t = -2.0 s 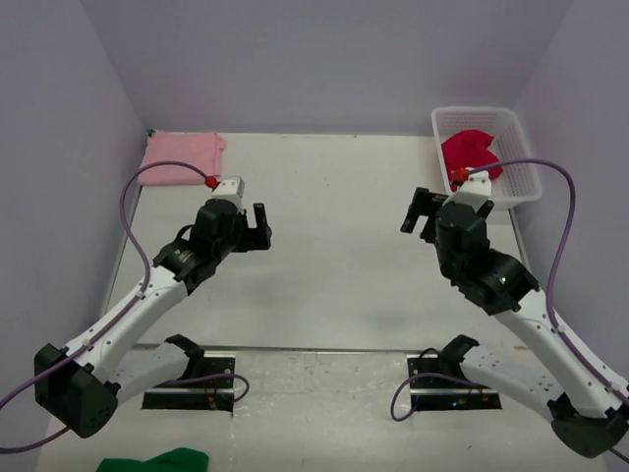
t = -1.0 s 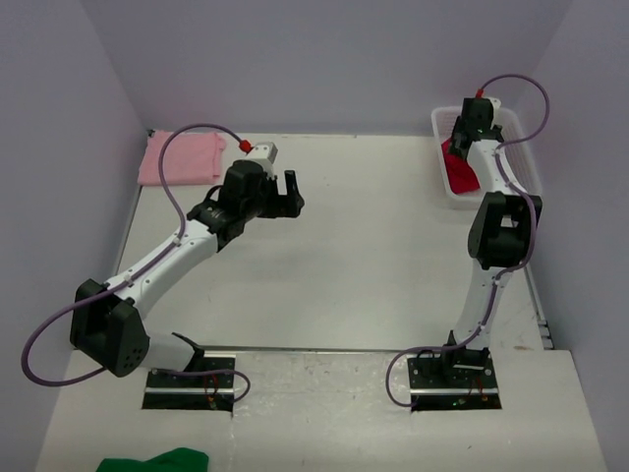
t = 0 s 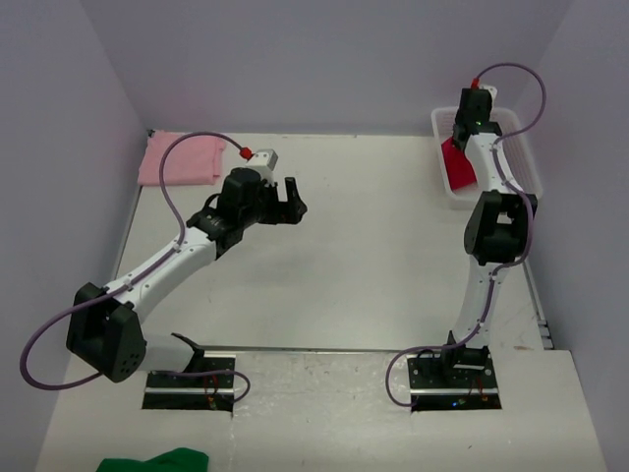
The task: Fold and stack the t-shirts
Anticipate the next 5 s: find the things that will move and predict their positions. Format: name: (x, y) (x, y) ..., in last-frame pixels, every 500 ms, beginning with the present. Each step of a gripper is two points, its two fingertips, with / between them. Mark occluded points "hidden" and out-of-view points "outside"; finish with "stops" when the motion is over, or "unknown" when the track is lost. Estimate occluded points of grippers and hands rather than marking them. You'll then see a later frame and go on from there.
red t-shirt: (468, 159) (443, 89) (413, 182) (389, 207) (365, 233) (354, 250) stops
robot's left gripper: (275, 206)/(306, 208) (300, 214)/(325, 219) (313, 190)/(327, 195) (277, 191)/(298, 195) (242, 197)/(272, 194) (265, 227)/(291, 227) (280, 284)/(306, 289) (281, 290)/(297, 293) (286, 281)/(306, 284) (293, 281)/(311, 284) (294, 284)/(304, 285)
robot's right gripper: (468, 143)/(468, 143) (473, 26)/(473, 26) (443, 90)/(443, 90) (369, 133)/(369, 133) (346, 163)/(357, 159) (376, 222)/(403, 219) (372, 262)/(395, 261) (380, 252)/(400, 253) (382, 251)/(402, 253) (386, 251)/(406, 252) (391, 250)/(411, 252)

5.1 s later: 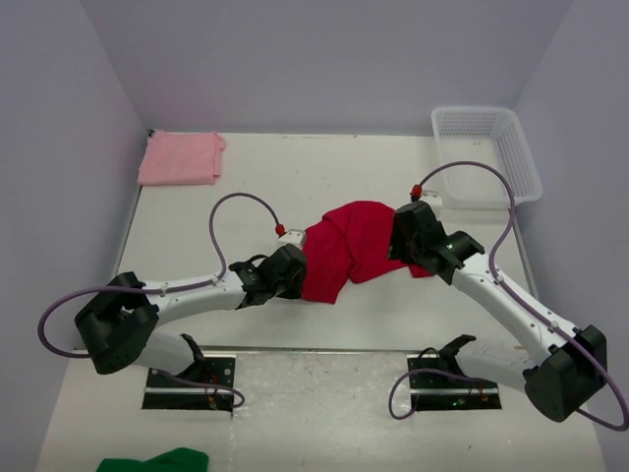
red t-shirt: (354, 250) (352, 253) (315, 277) (312, 279) (311, 279) (309, 274) (304, 252) (299, 234) (296, 244) (297, 245) (337, 251)
robot's left gripper: (296, 286)/(302, 287) (279, 267)/(279, 267) (267, 261)/(267, 261) (267, 265)/(267, 265) (266, 265)/(266, 265) (259, 255)/(259, 255) (220, 219)/(220, 219) (140, 206)/(140, 206) (112, 214)/(112, 214) (109, 215)/(109, 215) (230, 222)/(230, 222)
robot's right gripper: (393, 249)/(414, 252) (390, 260)/(408, 262) (339, 280)/(350, 277) (296, 298)/(306, 294) (285, 297)/(293, 293) (316, 265)/(316, 265) (359, 207)/(359, 207) (430, 176)/(430, 176) (432, 188)/(432, 188) (439, 198)/(439, 198) (405, 187)/(405, 187)

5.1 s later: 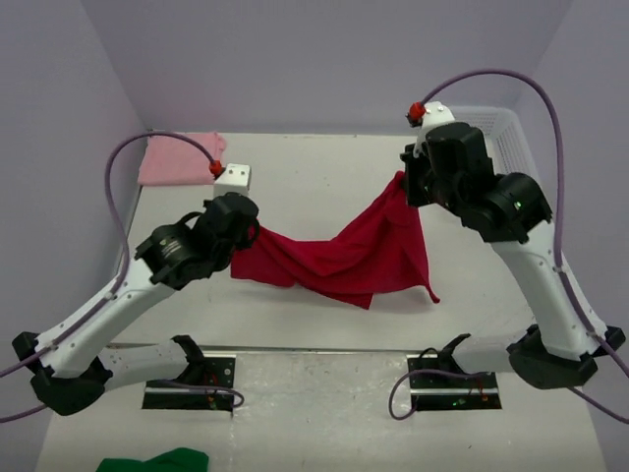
red t-shirt: (341, 252) (338, 241) (339, 242) (339, 242) (339, 242) (339, 242) (339, 242) (339, 242) (339, 242) (338, 242) (330, 244)
robot's left gripper: (238, 223)/(238, 223) (205, 217)/(240, 214) (234, 261)/(249, 260) (251, 285)/(265, 282) (249, 287)/(263, 285) (249, 281)/(263, 279) (258, 278)/(272, 276) (254, 284)/(269, 281) (256, 281)/(265, 279) (257, 282)/(257, 282) (213, 247)/(213, 247)
robot's right gripper: (404, 181)/(404, 181) (384, 166)/(415, 163) (416, 213)/(438, 214) (406, 231)/(429, 231) (408, 226)/(431, 227) (406, 228)/(428, 228) (409, 227)/(431, 228) (409, 228)/(432, 228) (413, 228)/(436, 228) (410, 232)/(433, 232) (396, 249)/(420, 254)

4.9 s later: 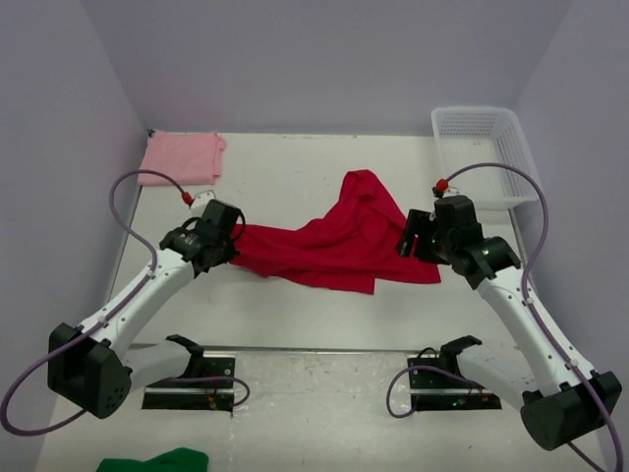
red t-shirt: (334, 243) (319, 245) (314, 247) (309, 248) (305, 248) (303, 248) (303, 247) (282, 240) (266, 250) (270, 281) (277, 255)
robot's left gripper: (224, 253)/(224, 253) (192, 251)/(192, 251) (191, 249)/(191, 249) (184, 246)/(184, 246) (180, 246)/(180, 246) (181, 244)/(181, 244) (183, 244)/(183, 244) (165, 197)/(165, 197) (77, 157)/(77, 157) (42, 142)/(42, 142) (80, 117)/(80, 117)
robot's right gripper: (398, 246)/(422, 250) (400, 279)/(419, 285) (397, 286)/(411, 292) (389, 287)/(403, 293) (380, 292)/(392, 298) (375, 295)/(382, 299) (382, 300)/(382, 300) (385, 204)/(385, 204) (455, 152)/(455, 152) (492, 210)/(492, 210) (475, 216)/(475, 216)

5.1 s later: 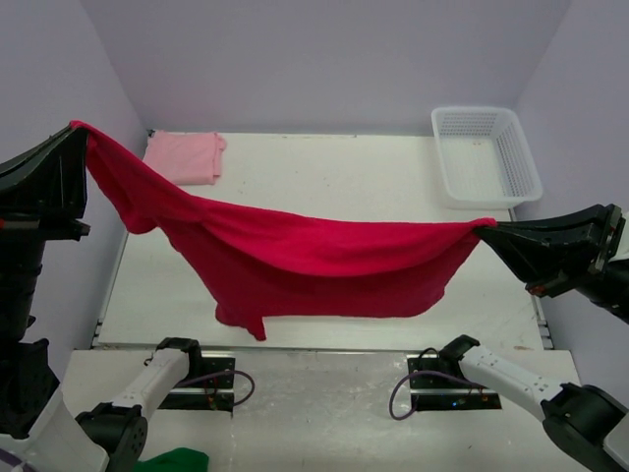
red t-shirt: (278, 250) (275, 251) (293, 257) (310, 226) (310, 196) (291, 216) (310, 252) (334, 259) stops
robot's left gripper: (77, 122)/(77, 122) (97, 130)/(97, 130) (234, 101)/(234, 101) (261, 134)/(261, 134) (232, 78)/(232, 78) (103, 129)/(103, 129) (250, 103)/(250, 103) (278, 171)/(278, 171) (274, 153)/(274, 153) (230, 151)/(248, 149) (306, 248)/(306, 248)
robot's right gripper: (475, 218)/(475, 218) (472, 219)/(472, 219) (397, 176)/(397, 176) (403, 174)/(403, 174) (420, 137)/(420, 137) (495, 180)/(495, 180) (413, 191)/(413, 191) (422, 194)/(422, 194) (436, 188)/(436, 188) (426, 170)/(452, 174) (403, 212)/(403, 212)

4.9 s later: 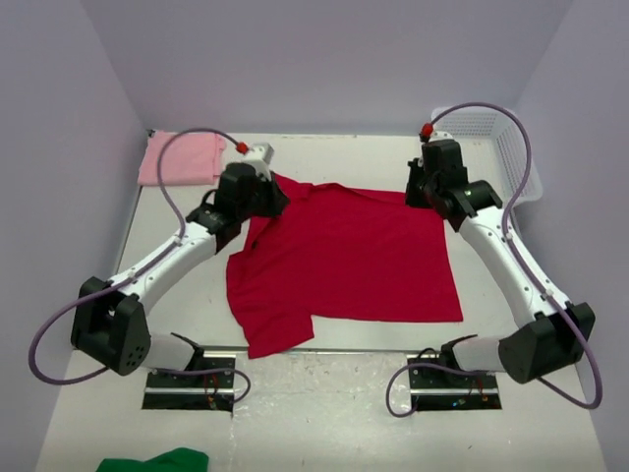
red t-shirt: (337, 257) (332, 249) (327, 242) (322, 235) (316, 229) stops
robot's left gripper: (289, 201)/(289, 201) (308, 261)/(308, 261) (294, 235)/(294, 235) (280, 220)/(280, 220) (271, 208)/(271, 208) (271, 209)/(271, 209) (271, 211)/(271, 211) (268, 217)/(268, 217) (270, 208)/(285, 206) (254, 289)/(267, 288) (256, 311)/(269, 310)
robot's right gripper: (409, 195)/(409, 195) (392, 255)/(392, 255) (393, 255)/(393, 255) (391, 262)/(391, 262) (379, 293)/(397, 293) (366, 312)/(380, 312) (369, 311)/(384, 313) (375, 311)/(380, 312) (378, 311)/(378, 311) (371, 310)/(371, 310) (367, 309)/(367, 309)

